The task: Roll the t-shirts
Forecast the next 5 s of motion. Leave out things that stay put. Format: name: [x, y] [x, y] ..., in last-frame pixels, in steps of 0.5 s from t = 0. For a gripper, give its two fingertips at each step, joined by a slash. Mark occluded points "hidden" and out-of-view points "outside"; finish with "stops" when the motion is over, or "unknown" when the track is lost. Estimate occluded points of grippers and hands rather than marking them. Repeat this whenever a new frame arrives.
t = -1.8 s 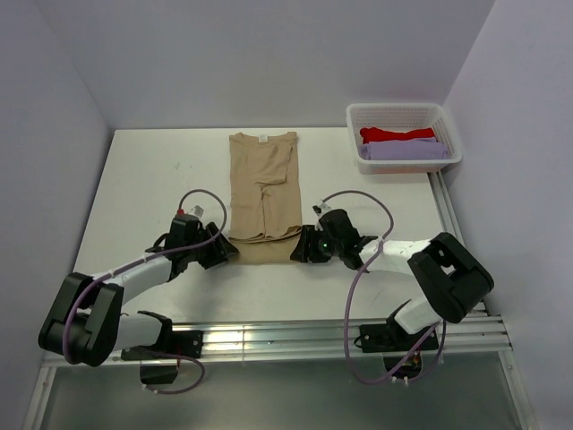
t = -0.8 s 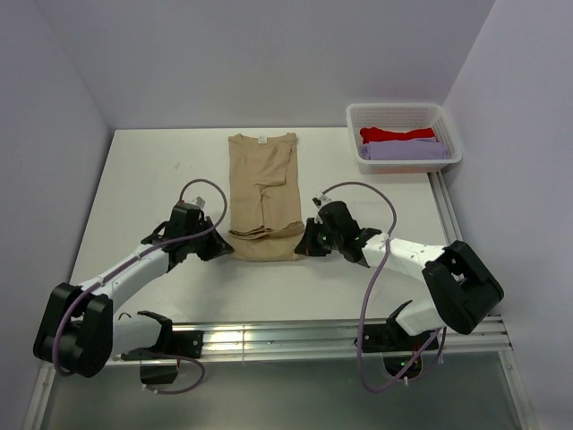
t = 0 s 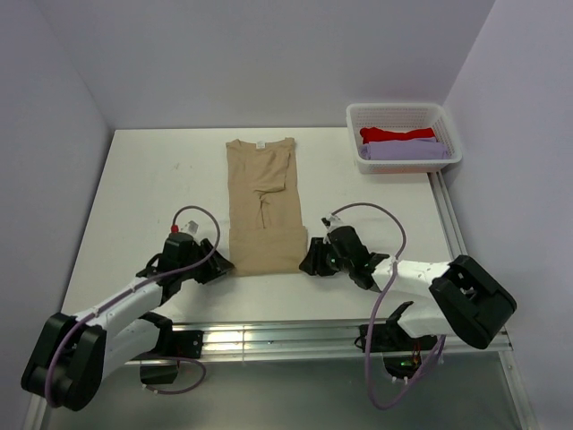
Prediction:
robot's left gripper: [225, 271]/[233, 265] [228, 270]/[235, 266] [232, 268]/[240, 263] [234, 269]/[234, 269] [229, 276]/[238, 271] [234, 275]/[234, 275] [233, 279]/[233, 279] [237, 260]/[237, 260] [228, 247]/[228, 247] [229, 229]/[229, 229] [231, 217]/[231, 217]
robot's right gripper: [299, 266]/[308, 266] [294, 268]/[301, 266] [298, 266]/[299, 266] [299, 268]/[299, 268] [299, 274]/[299, 274] [298, 275]/[298, 275] [301, 276]/[301, 276] [302, 265]/[302, 265] [300, 245]/[300, 245] [299, 232]/[299, 232] [299, 217]/[299, 217]

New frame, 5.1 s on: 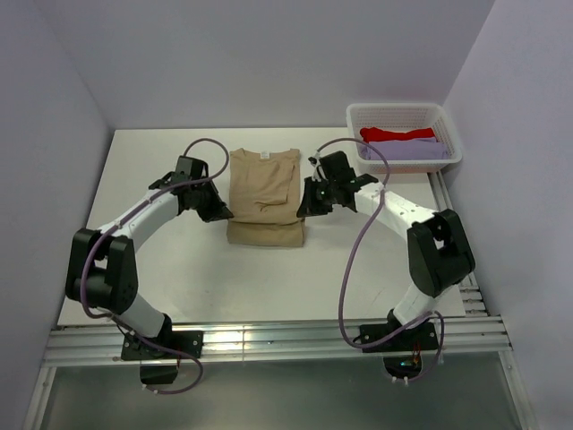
robot's left gripper: [231, 215]/[231, 215] [232, 206]/[232, 205] [219, 201]/[233, 190] [234, 201]/[234, 201] [237, 201]/[237, 201] [231, 202]/[241, 196] [227, 239]/[249, 234] [209, 225]/[229, 220] [210, 233]/[232, 229] [217, 237]/[233, 233] [218, 234]/[230, 231]
robot's right gripper: [299, 215]/[299, 215] [297, 204]/[297, 204] [304, 199]/[310, 200] [291, 201]/[291, 201] [288, 197]/[288, 197] [302, 204]/[302, 204] [303, 241]/[312, 241] [305, 241]/[330, 242] [299, 243]/[320, 242] [285, 238]/[301, 236] [289, 237]/[294, 236]

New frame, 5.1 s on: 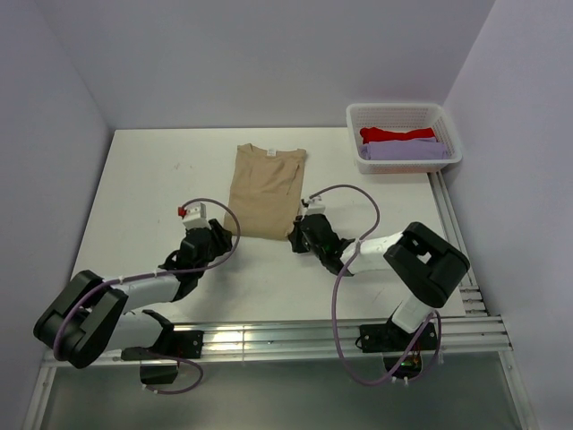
tan t-shirt: [266, 194] [270, 199] [276, 205] [278, 206] [279, 207] [278, 213] [275, 224] [276, 227] [276, 224] [276, 220] [276, 218]
robot's left gripper: [219, 235]/[230, 232] [225, 236]/[238, 234] [232, 247]/[245, 247] [242, 250]/[253, 250] [250, 246]/[250, 246] [246, 244]/[246, 244] [243, 264]/[243, 264] [241, 268]/[241, 268] [243, 258]/[243, 258] [238, 241]/[238, 241] [236, 224]/[236, 224]
robot's right gripper: [290, 236]/[291, 236] [302, 239]/[302, 239] [312, 248]/[312, 248] [313, 249]/[313, 249] [313, 250]/[313, 250] [315, 252]/[315, 252] [318, 262]/[318, 262] [321, 263]/[321, 263] [320, 250]/[320, 250] [317, 234]/[317, 234] [313, 219]/[313, 219]

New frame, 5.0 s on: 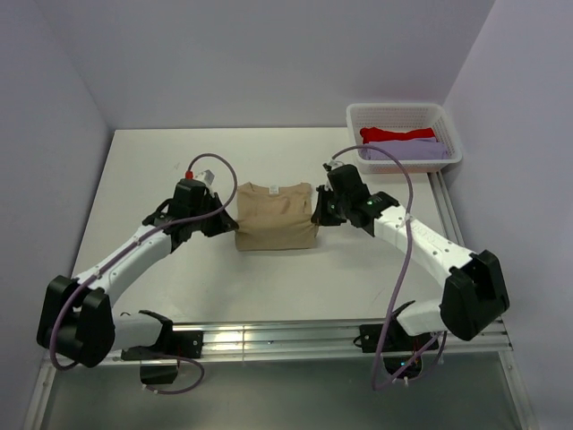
tan t-shirt: [276, 218] [275, 217] [276, 213] [275, 214] [275, 214] [274, 217] [269, 230] [264, 247] stops
robot's left gripper: [236, 225]/[236, 225] [239, 214]/[239, 214] [237, 211]/[243, 208] [221, 204]/[235, 198] [221, 243]/[235, 233] [232, 239]/[245, 227] [231, 228]/[244, 218] [232, 213]/[246, 205] [212, 224]/[231, 209] [201, 227]/[218, 211] [189, 241]/[202, 225]
robot's right gripper: [314, 220]/[314, 220] [309, 208]/[309, 208] [309, 210]/[316, 212] [308, 208]/[316, 208] [295, 213]/[302, 212] [300, 216]/[304, 216] [293, 239]/[296, 238] [279, 271]/[287, 269] [260, 260]/[282, 250] [249, 252]/[278, 240] [248, 250]/[276, 237]

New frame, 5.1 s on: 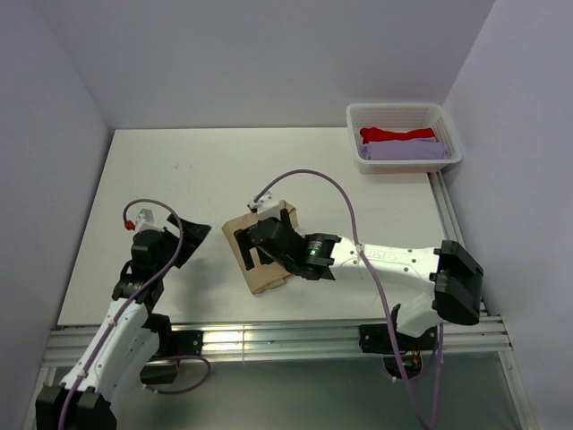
tan t-shirt: [264, 247] [264, 247] [267, 247] [267, 247] [268, 247] [268, 248] [270, 249] [277, 252] [282, 250] stops
robot's left gripper: [194, 245]/[208, 227] [208, 248]/[223, 231] [218, 237]/[231, 222] [229, 230]/[235, 223] [234, 224]/[234, 224] [234, 223]/[234, 223] [234, 227]/[235, 226] [222, 225]/[235, 213] [222, 229]/[236, 218] [231, 245]/[246, 237] [242, 240]/[257, 231]
robot's right gripper: [244, 251]/[272, 236] [237, 265]/[262, 248] [232, 267]/[255, 250] [231, 263]/[253, 246] [233, 261]/[253, 244] [243, 253]/[260, 241] [256, 250]/[256, 250] [260, 255]/[262, 254] [258, 255]/[259, 255] [263, 253]/[264, 254] [266, 252]/[266, 253]

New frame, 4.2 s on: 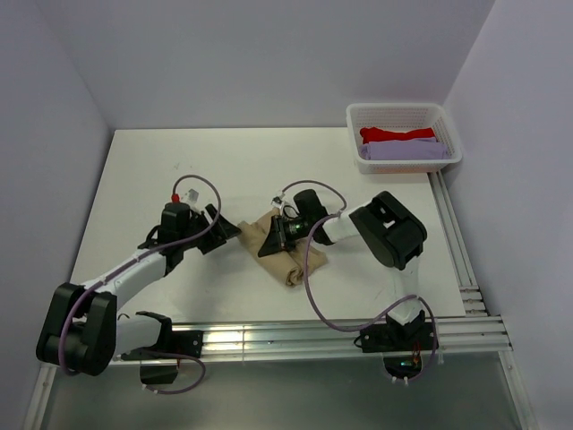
robot's left gripper: [226, 240]/[240, 230] [235, 244]/[250, 235] [245, 237]/[259, 228] [250, 231]/[261, 223] [257, 228]/[258, 227] [254, 226]/[257, 225] [256, 227]/[259, 226] stops
robot's right gripper: [259, 255]/[260, 255] [265, 252]/[265, 253] [266, 253]/[266, 253] [266, 253]/[266, 254] [265, 252]/[267, 254] [272, 243]/[280, 242] [290, 263]/[290, 263] [285, 266]/[290, 265] [294, 276]/[302, 274] [293, 277]/[313, 272] [260, 269]/[286, 252]

